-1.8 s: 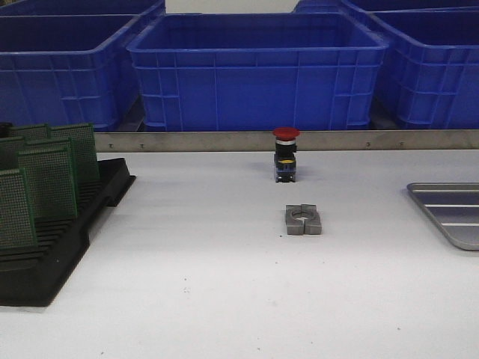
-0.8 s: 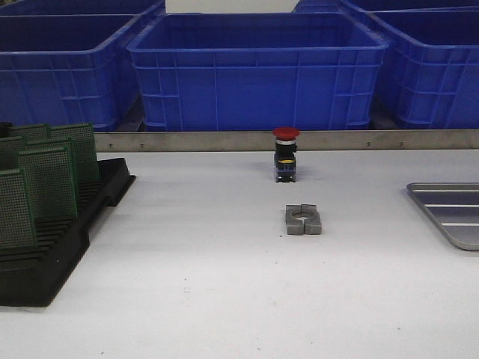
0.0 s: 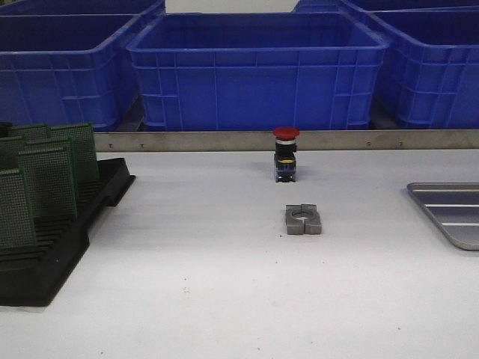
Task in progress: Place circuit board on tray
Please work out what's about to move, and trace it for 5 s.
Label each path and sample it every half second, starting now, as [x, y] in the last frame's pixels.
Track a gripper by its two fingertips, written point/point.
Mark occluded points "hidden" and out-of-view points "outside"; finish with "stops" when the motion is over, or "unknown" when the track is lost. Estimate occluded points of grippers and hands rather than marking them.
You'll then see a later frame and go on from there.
green circuit board: [7, 209] [7, 209] [16, 184] [64, 154] [164, 148] [210, 151] [217, 152] stops
robot's left gripper: outside [23, 190]/[12, 208] [13, 214]/[11, 216] [78, 137]/[78, 137] [181, 143]/[180, 143] [241, 143]/[241, 143] stops
robot's right gripper: outside outside outside outside outside outside outside outside [378, 98]/[399, 87] [244, 201]/[264, 182] [240, 194]/[242, 193]

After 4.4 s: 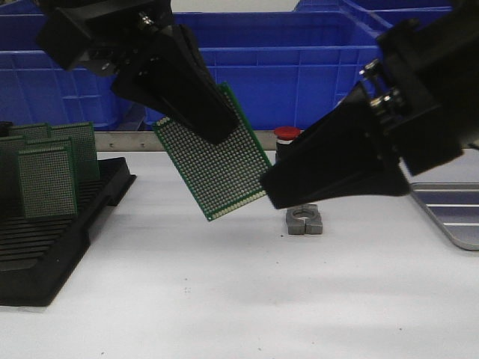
green circuit board: [217, 152] [215, 152] hidden hidden hidden hidden [473, 200] stops
green circuit board: [48, 182] [48, 182] [48, 182] [48, 182] [48, 182] [48, 182] [48, 182] [48, 182] [48, 182] [48, 182] [50, 170]
robot's left gripper: [241, 142]/[241, 143] [241, 142]/[241, 143] [245, 135]/[237, 146] [196, 119]/[190, 128] [193, 119]/[188, 127] [193, 119]/[188, 127] [193, 119]/[188, 127] [131, 64]/[127, 81] outside [48, 133]/[37, 164] [55, 182]/[45, 206]
robot's right gripper: [259, 192]/[279, 172] [240, 195]/[248, 191] [239, 200]/[239, 200] [348, 194]/[349, 194] outside outside outside outside stops

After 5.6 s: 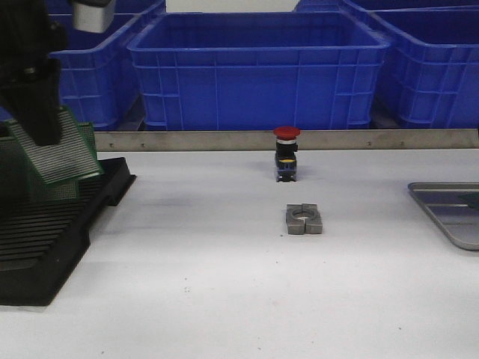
green circuit board: [55, 146] [198, 100] [248, 95] [275, 100] [312, 104] [421, 126] [474, 177] [466, 207] [461, 212] stops
robot's left gripper: [61, 155]/[60, 155] [210, 107]/[210, 107] [275, 108]/[275, 108] [300, 108]/[299, 109] [293, 98]/[292, 115] [241, 78]/[238, 91] [241, 78]/[238, 91] [240, 79]/[239, 89] [159, 58]/[159, 58] outside outside
robot's right gripper: outside [392, 108]/[402, 95] [306, 144]/[315, 117] [300, 129]/[300, 128] [307, 129]/[307, 129] [462, 120]/[463, 120] outside outside outside outside outside

